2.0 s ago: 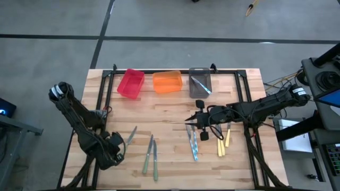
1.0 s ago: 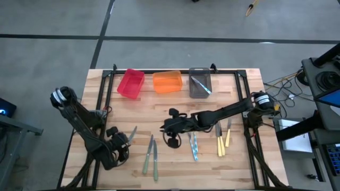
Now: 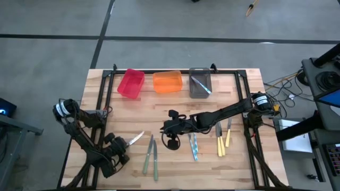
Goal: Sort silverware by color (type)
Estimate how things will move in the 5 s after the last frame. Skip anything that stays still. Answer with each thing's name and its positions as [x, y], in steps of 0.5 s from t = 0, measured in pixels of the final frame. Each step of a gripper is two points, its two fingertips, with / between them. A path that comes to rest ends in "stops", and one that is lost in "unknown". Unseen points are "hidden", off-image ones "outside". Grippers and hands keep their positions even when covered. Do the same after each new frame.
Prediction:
robot's right gripper: [160, 132]/[160, 130] [161, 135]/[161, 133] [162, 136]/[162, 134] [159, 130]/[159, 128] [149, 130]/[149, 130] [145, 132]/[145, 132] [147, 132]/[147, 131] [145, 135]/[143, 129] stops

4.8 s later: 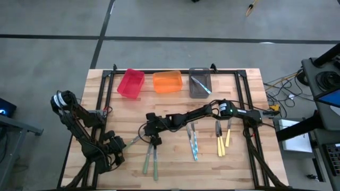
green-handled knife: [131, 143] [131, 143] [122, 140] [126, 139] [131, 138] [133, 137] stops
robot's left gripper: [126, 146]/[126, 146] [126, 146]/[126, 146] [124, 144]/[124, 144] [127, 140]/[127, 142] [129, 135]/[132, 140] [133, 136]/[135, 141] [132, 136]/[134, 141] [127, 143]/[129, 148] [125, 142]/[126, 147] [130, 135]/[131, 140] [130, 138]/[131, 143]
robot's right gripper: [145, 135]/[144, 130] [145, 133]/[145, 133] [145, 134]/[145, 134] [146, 135]/[146, 135] [144, 134]/[144, 134] [157, 128]/[157, 128] [167, 134]/[167, 133] [173, 132]/[173, 132] [178, 123]/[178, 123] [178, 120]/[178, 120] [175, 116]/[175, 116]

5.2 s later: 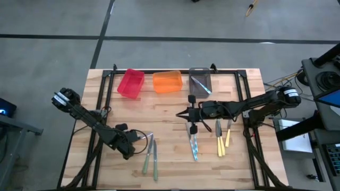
robot's left gripper: [130, 138]/[131, 143] [131, 140]/[132, 141] [132, 138]/[132, 138] [133, 137]/[133, 137] [135, 137]/[135, 137] [128, 134]/[128, 134] [126, 133]/[126, 133] [129, 131]/[129, 131] [132, 131]/[132, 131] [132, 131]/[132, 132] [132, 131]/[133, 136]
robot's right gripper: [176, 115]/[176, 115] [177, 114]/[177, 114] [177, 114]/[177, 114] [177, 114]/[177, 114] [177, 114]/[177, 114] [170, 113]/[170, 113] [154, 124]/[154, 124] [150, 128]/[150, 128] [151, 130]/[151, 130] stops

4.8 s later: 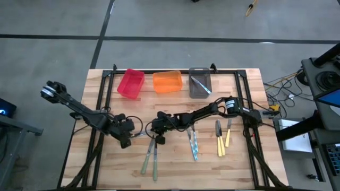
green-handled knife: [134, 136] [134, 136] [134, 136] [134, 133] [133, 127] [130, 110] [127, 94] [123, 90] [123, 89] [125, 87] [125, 86]
robot's left gripper: [132, 131]/[132, 134] [131, 133]/[132, 138] [132, 135]/[132, 136] [132, 133]/[132, 134] [134, 128]/[134, 128] [134, 111]/[134, 112] [125, 96]/[126, 96] [121, 93]/[121, 94] [121, 90]/[122, 90] [123, 87]/[124, 88] [124, 86]/[125, 86]
robot's right gripper: [152, 130]/[152, 130] [152, 130]/[152, 130] [152, 130]/[152, 130] [153, 130]/[153, 130] [159, 128]/[159, 127] [174, 119]/[174, 119] [183, 115]/[183, 115] stops

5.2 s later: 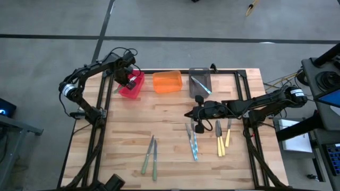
robot's left gripper: [123, 85]/[124, 86] [123, 85]/[124, 86] [123, 84]/[126, 86] [141, 83]/[143, 86] [151, 100]/[152, 104] stops
robot's right gripper: [184, 116]/[184, 116] [184, 116]/[184, 116] [184, 116]/[184, 116] [184, 115]/[184, 115] [184, 128]/[185, 128] [198, 141]/[198, 141] [207, 144]/[207, 144] [205, 143]/[206, 142] [201, 140]/[206, 137] [209, 143]/[213, 140] [217, 142]/[220, 140]

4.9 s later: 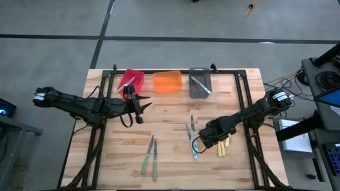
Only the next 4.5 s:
yellow-handled knife: [218, 139] [218, 139] [214, 139] [211, 138] [209, 138] [196, 123] [185, 100] [179, 82] [175, 71] [174, 73]
robot's left gripper: [150, 97]/[152, 102] [150, 97]/[152, 102] [151, 97]/[152, 102] [151, 97]/[153, 101] [151, 97]/[153, 101] [152, 97]/[153, 101] [151, 97]/[153, 102] [150, 96]/[151, 100] [144, 92]/[146, 97] [140, 88]/[142, 92]
robot's right gripper: [216, 142]/[219, 140] [216, 142]/[219, 141] [211, 141]/[214, 139] [211, 140]/[212, 139] [208, 137]/[209, 137] [194, 123]/[195, 123] [183, 100]/[184, 99] [179, 79]/[179, 78] [172, 69]/[172, 68] [175, 72]/[175, 71]

